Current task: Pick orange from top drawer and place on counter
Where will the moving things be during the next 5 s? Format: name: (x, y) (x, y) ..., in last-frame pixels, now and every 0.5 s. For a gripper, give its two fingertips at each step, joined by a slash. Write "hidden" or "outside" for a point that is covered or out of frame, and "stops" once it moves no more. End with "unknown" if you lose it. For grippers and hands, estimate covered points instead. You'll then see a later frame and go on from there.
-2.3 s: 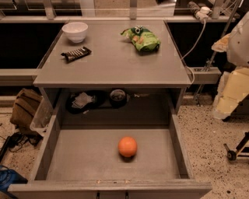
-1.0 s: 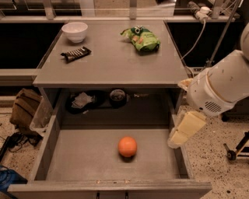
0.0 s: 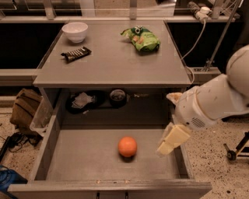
robot gripper: (160, 154)/(168, 96) (140, 154)/(151, 101) (133, 151)/(146, 100) (127, 158)/(139, 109) (122, 165)/(133, 120) (118, 168)/(129, 123) (114, 164)/(123, 121) (111, 159)/(119, 124) (110, 155)/(116, 126) (110, 153)/(115, 128) (110, 153)/(115, 128)

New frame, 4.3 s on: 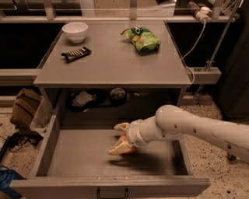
robot gripper: (110, 153)/(115, 127) (110, 153)/(115, 128) (110, 153)/(115, 128) (110, 153)/(115, 128) (114, 166)/(122, 123) (115, 164)/(123, 121) (116, 164)/(125, 119) (117, 164)/(126, 119) (118, 166)/(127, 121) (117, 163)/(125, 125) (117, 158)/(123, 129)

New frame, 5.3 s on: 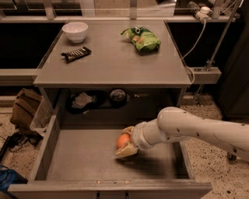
orange: (126, 143) (128, 131) (129, 109) (127, 97) (124, 70) (123, 54) (124, 51) (126, 58) (126, 61) stops
robot gripper: (117, 154)/(122, 132) (119, 141)/(123, 121) (120, 121)/(124, 99) (117, 109)/(121, 86) (115, 84)/(118, 58) (115, 67)/(117, 42) (117, 62)/(119, 39) (119, 68)/(120, 47) (119, 70)/(121, 50) (119, 71)/(121, 50) (120, 72)/(122, 49)

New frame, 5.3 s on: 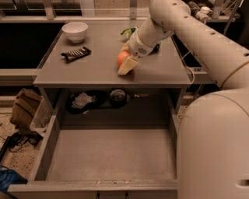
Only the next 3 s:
robot gripper: (120, 73)/(122, 49) (122, 79)/(122, 45) (127, 75)/(126, 35) (140, 62)/(142, 16) (169, 42)/(176, 0) (212, 40)/(223, 0) outside

